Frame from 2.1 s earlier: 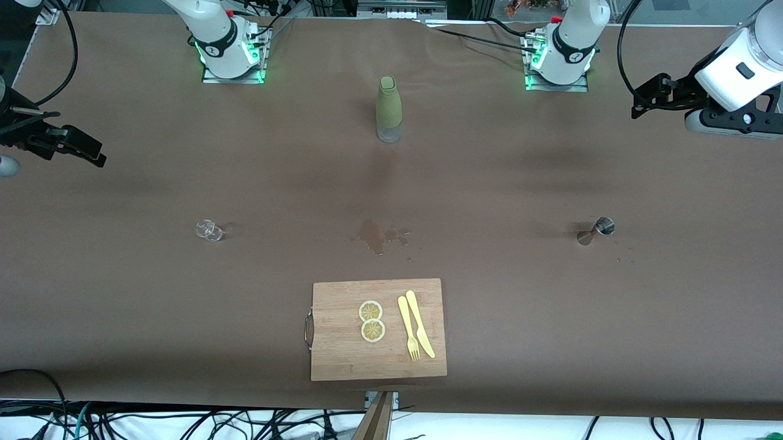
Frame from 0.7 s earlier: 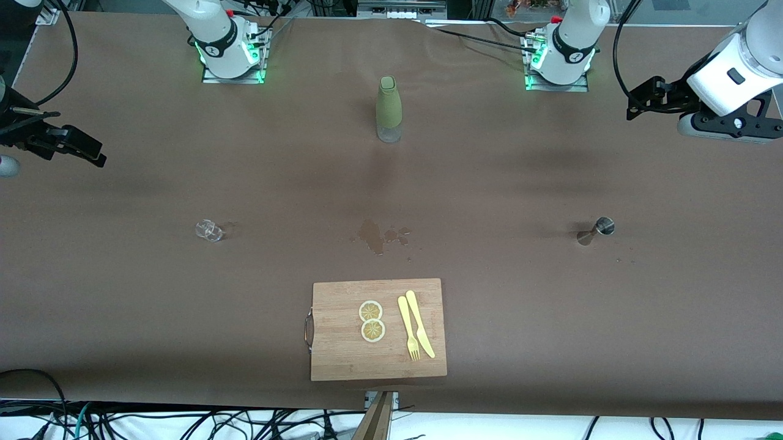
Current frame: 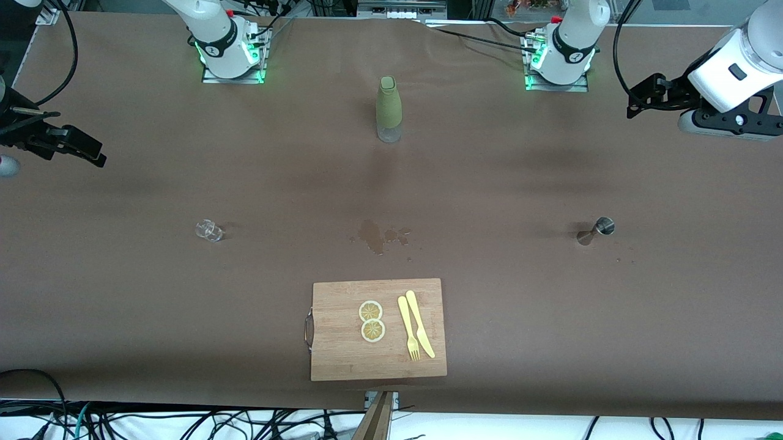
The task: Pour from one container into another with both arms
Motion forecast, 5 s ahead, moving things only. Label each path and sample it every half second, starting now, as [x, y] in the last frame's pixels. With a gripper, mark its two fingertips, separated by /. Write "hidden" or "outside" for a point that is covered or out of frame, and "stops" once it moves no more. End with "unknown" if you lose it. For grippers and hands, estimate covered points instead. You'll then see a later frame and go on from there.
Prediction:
robot's left gripper: [630, 113]/[678, 119] [636, 114]/[684, 122] [644, 115]/[692, 123] [655, 114]/[703, 124] [687, 117]/[727, 138] [724, 112]/[759, 139] [727, 124]/[750, 155] [705, 143]/[721, 176] [690, 166]/[698, 203] [669, 177]/[671, 214] [653, 188]/[655, 224]
robot's right gripper: [53, 156]/[101, 163] [53, 156]/[101, 163] [53, 156]/[101, 163] [53, 156]/[101, 163] [53, 156]/[101, 163] [69, 166]/[116, 171] [99, 193]/[139, 181] [114, 222]/[140, 196] [122, 239]/[137, 206] [147, 248]/[155, 214] [174, 250]/[181, 216]

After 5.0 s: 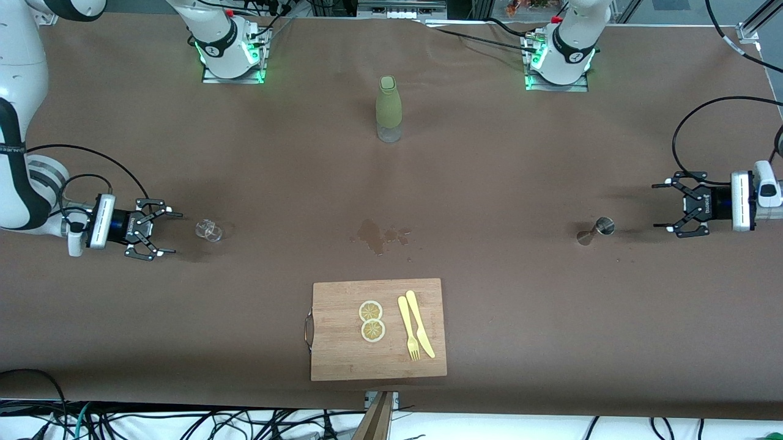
small clear glass cup: [209, 230] [209, 230] [209, 230] [209, 230] [209, 230] [209, 230] [209, 230] [209, 234] [213, 242] [217, 245] [223, 249]
robot's left gripper: [652, 189]/[653, 225] [633, 199]/[636, 233] [625, 215]/[630, 248] [614, 219]/[620, 251] [598, 220]/[602, 252] [591, 216]/[595, 247] [583, 215]/[586, 246] [582, 215]/[584, 246] [574, 218]/[577, 248] [571, 222]/[573, 244] [569, 232]/[569, 235]
robot's right gripper: [175, 250]/[182, 217] [191, 248]/[197, 216] [201, 245]/[206, 214] [207, 245]/[211, 215] [212, 243]/[215, 216] [215, 241]/[217, 219] [216, 239]/[218, 222] [215, 243]/[217, 227] [220, 252]/[222, 235] [224, 254]/[225, 237] [229, 258]/[230, 240]

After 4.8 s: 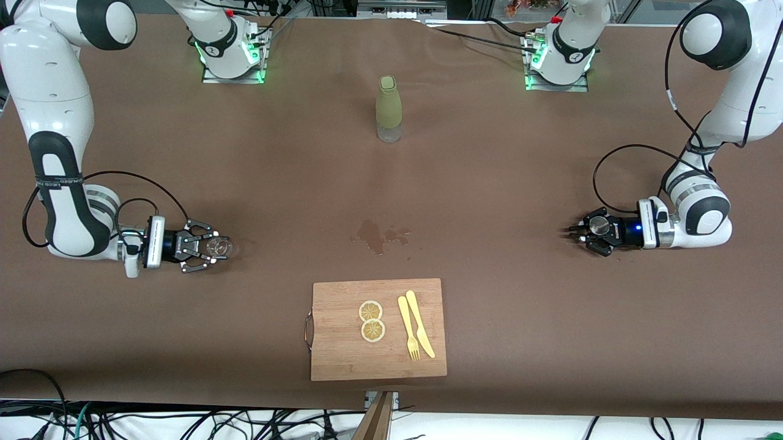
small clear glass cup: [220, 248] [228, 251] [236, 254] [251, 259] [285, 262] [308, 258] [327, 250] [343, 245] [358, 244] [373, 242] [383, 239]
steel jigger: [592, 230] [592, 230] [590, 232] [573, 239] [543, 248] [509, 253] [478, 253] [455, 249] [437, 244] [419, 240] [409, 238]
robot's left gripper: [569, 229]/[569, 237] [569, 232]/[569, 235] [570, 233]/[571, 236] [548, 240]/[548, 243] [519, 250]/[520, 253] [485, 256]/[485, 260] [455, 256]/[455, 259] [428, 253]/[429, 256] [411, 249]/[411, 253] [397, 246]/[398, 249] [388, 244]/[389, 247]
robot's right gripper: [226, 256]/[228, 239] [235, 259]/[237, 241] [243, 262]/[244, 244] [255, 268]/[256, 249] [289, 273]/[292, 254] [310, 271]/[314, 251] [331, 262]/[335, 242] [348, 257]/[353, 237] [362, 255]/[368, 235] [368, 255]/[374, 236] [374, 251]/[380, 233]

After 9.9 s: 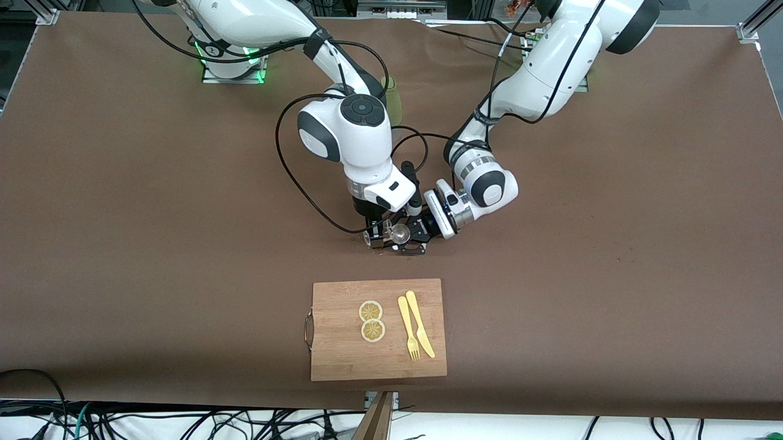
small clear glass cup: [385, 231] [385, 231] [388, 230] [389, 230] [391, 230] [388, 234] [385, 239] [379, 244] [332, 251] [278, 258] [226, 259]
steel jigger: [400, 237] [400, 237] [400, 237] [400, 237] [400, 237] [405, 241] [410, 245] [416, 250] [440, 262] [473, 274] [524, 274]
robot's left gripper: [381, 246]/[382, 249] [381, 246]/[382, 249] [381, 246]/[382, 249] [381, 246]/[382, 249] [381, 247]/[383, 249] [382, 248]/[384, 250] [388, 253]/[390, 256] [398, 261]/[399, 264] [415, 274]/[417, 277] [454, 288]/[456, 291] [501, 288]/[503, 291]
robot's right gripper: [376, 247]/[374, 231] [375, 249]/[373, 233] [379, 247]/[376, 232] [380, 247]/[378, 232] [383, 247]/[380, 232] [381, 249]/[378, 233] [379, 251]/[377, 234] [369, 255]/[372, 237] [336, 264]/[343, 245] [276, 270]/[286, 250] [226, 274]/[237, 254]

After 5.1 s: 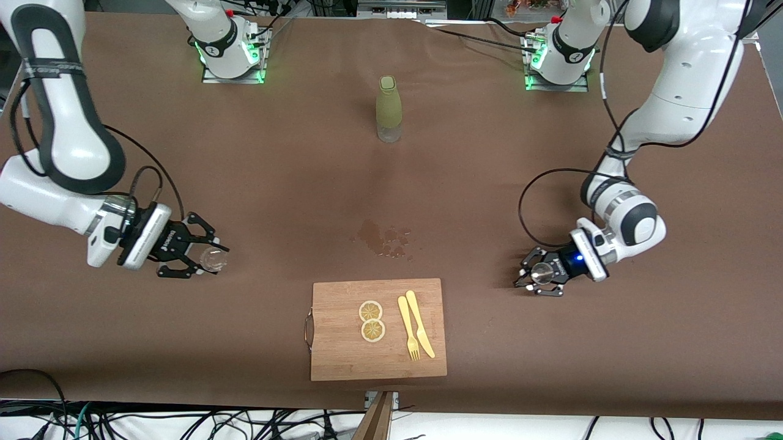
small clear glass cup: [213, 259] [196, 248] [193, 242] [200, 244] [198, 247] [192, 249] stops
steel jigger: [537, 274] [570, 257] [595, 242] [603, 236] stops
robot's left gripper: [513, 285]/[514, 288] [547, 264]/[548, 267] [569, 246]/[570, 249] [578, 241]/[579, 244] [581, 241]/[582, 244] [579, 239]/[580, 244] [580, 228]/[588, 254] [598, 223]/[607, 254] [630, 217]/[637, 249] [662, 212]/[668, 248] [677, 196]/[684, 234]
robot's right gripper: [217, 272]/[228, 252] [192, 259]/[200, 241] [199, 254]/[206, 237] [206, 254]/[212, 238] [200, 258]/[207, 242] [193, 264]/[204, 240] [166, 272]/[182, 241] [140, 260]/[156, 230] [119, 243]/[144, 217] [117, 235]/[155, 223] [113, 206]/[155, 203]

